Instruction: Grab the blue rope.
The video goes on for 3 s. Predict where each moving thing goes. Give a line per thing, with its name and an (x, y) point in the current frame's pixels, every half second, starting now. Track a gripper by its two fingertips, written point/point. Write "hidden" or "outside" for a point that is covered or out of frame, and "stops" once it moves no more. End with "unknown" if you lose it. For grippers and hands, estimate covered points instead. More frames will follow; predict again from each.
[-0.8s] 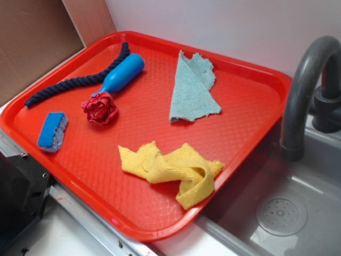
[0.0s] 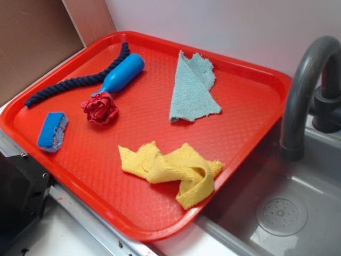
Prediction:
robot's right gripper: outside (27, 20)/(23, 39) (57, 33)/(51, 53) (80, 51)/(74, 71) (96, 71)/(89, 92) (101, 79)/(95, 96) (97, 85)/(94, 94)

